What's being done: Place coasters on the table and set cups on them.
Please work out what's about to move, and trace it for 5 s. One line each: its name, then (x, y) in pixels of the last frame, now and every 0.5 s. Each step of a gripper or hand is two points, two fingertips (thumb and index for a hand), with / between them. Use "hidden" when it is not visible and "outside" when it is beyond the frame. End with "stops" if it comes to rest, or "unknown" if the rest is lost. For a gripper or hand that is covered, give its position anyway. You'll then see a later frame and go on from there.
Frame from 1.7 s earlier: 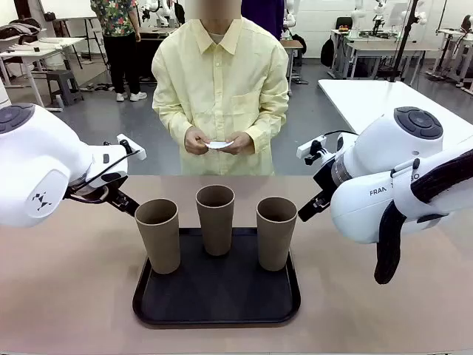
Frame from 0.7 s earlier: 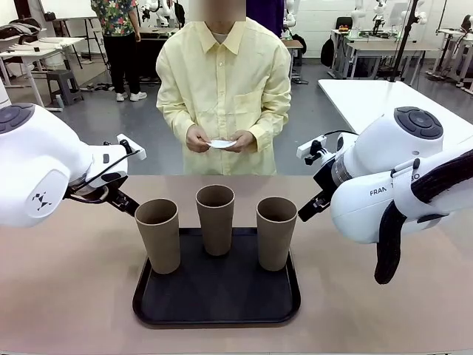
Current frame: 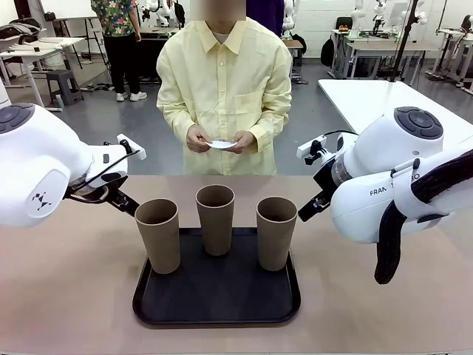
round white coaster: (221, 145) (220, 145) (219, 145) (218, 145) (218, 145) (219, 145) (220, 145) (219, 146) (219, 146) (219, 146) (219, 154)
hand on the left: (212, 141)/(210, 146) (211, 142)/(209, 147) (209, 143)/(208, 147) (208, 143)/(207, 148) (208, 142)/(207, 148) (209, 142)/(208, 147) (209, 143)/(209, 147) (208, 144)/(208, 148) (208, 144)/(208, 149) (209, 144)/(208, 148) (208, 152)/(206, 157)
robot's left gripper: (142, 218)/(118, 202) (141, 217)/(117, 201) (102, 188)/(76, 171) (62, 206)/(38, 188) (58, 206)/(33, 189) (36, 157)/(33, 170) (36, 168)/(40, 193) (12, 174)/(18, 202) (1, 180)/(8, 210) stops
robot's right gripper: (327, 200)/(302, 217) (327, 200)/(302, 216) (345, 187)/(319, 203) (380, 202)/(347, 226) (382, 203)/(348, 226) (397, 173)/(380, 163) (390, 204)/(390, 179) (419, 225)/(421, 199) (443, 226)/(449, 200) stops

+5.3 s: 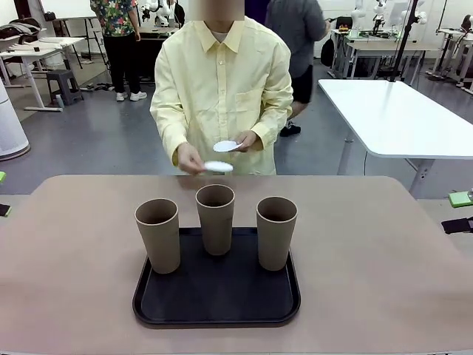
round white coaster: (217, 166) (221, 197) stops
round white coaster: (228, 146) (229, 146) (221, 147) (214, 148) (213, 148) (214, 148) (216, 148) (218, 147) stops
hand on the left: (205, 166)/(202, 170) (208, 188)/(204, 193) (206, 170)/(203, 175) (204, 153)/(202, 157) (204, 149)/(203, 153) (204, 148)/(204, 153) (206, 147)/(206, 152) (209, 146)/(208, 151) stops
hand on the right: (236, 143)/(233, 149) (238, 142)/(234, 149) (231, 143)/(226, 150) (223, 145)/(218, 151) (223, 145)/(218, 152) (224, 144)/(220, 152) (226, 144)/(222, 151) (229, 144)/(224, 151) stops
robot's right gripper: (444, 228)/(449, 201) (444, 228)/(449, 201) (444, 228)/(449, 201) (444, 228)/(449, 201) (444, 228)/(449, 201) (443, 218)/(447, 203) (403, 161)/(406, 178) (374, 161)/(372, 183) (375, 157)/(376, 181) (340, 166)/(347, 198) (331, 189)/(339, 214)

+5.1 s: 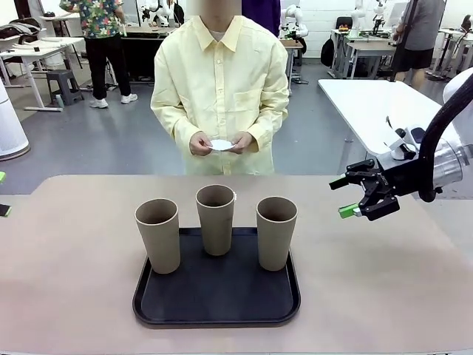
robot's right gripper: (331, 188)/(339, 213) (332, 188)/(340, 213) (326, 195)/(334, 220) (312, 202)/(320, 230) (306, 211)/(315, 239) (306, 211)/(315, 239) (303, 213)/(311, 238) (291, 216)/(299, 240) (283, 222)/(292, 246) (276, 225)/(286, 249) (270, 226)/(280, 250)

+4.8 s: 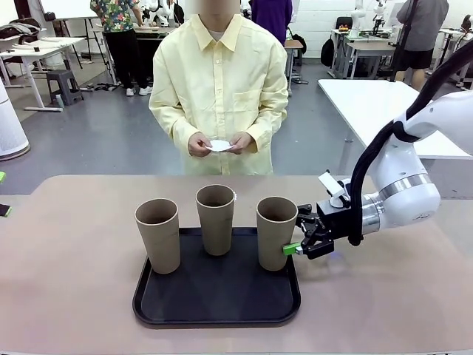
tall brown cup: (276, 232) (276, 232) (274, 231) (275, 226) (280, 200) (286, 174) (285, 168) (278, 156) (261, 135) (246, 118) (240, 123)
robot's right gripper: (273, 226)/(283, 250) (266, 227)/(276, 251) (262, 237)/(264, 241) (262, 229)/(269, 246) (270, 196)/(277, 218) (274, 171)/(279, 191) (274, 170)/(279, 190) (268, 147)/(271, 164) (253, 121)/(256, 133) (238, 120)/(240, 131) (224, 126)/(224, 140)

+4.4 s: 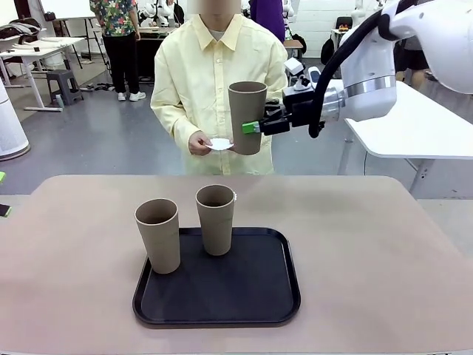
tall brown cup: (247, 118) (241, 122) (235, 126) (229, 131) (223, 142) (219, 154) (219, 161) (219, 163) (219, 168) (220, 171) (220, 172)
robot's right gripper: (241, 117)/(243, 128) (225, 127)/(226, 140) (225, 127)/(225, 140) (224, 130)/(224, 142) (219, 139)/(219, 150) (214, 155)/(214, 166) (214, 160)/(215, 170) (215, 160)/(215, 170) (214, 169)/(216, 181) stops

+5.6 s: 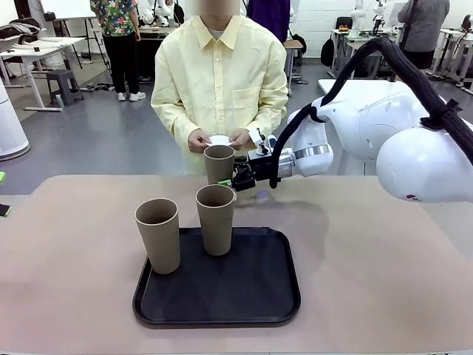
robot's right gripper: (216, 171)/(218, 185) (216, 171)/(218, 186) (220, 174)/(222, 188) (226, 171)/(228, 184) (242, 169)/(242, 182) (289, 162)/(280, 176) (318, 166)/(303, 180) (334, 174)/(313, 187) (334, 174)/(314, 187) (334, 175)/(313, 187) (354, 174)/(338, 173)

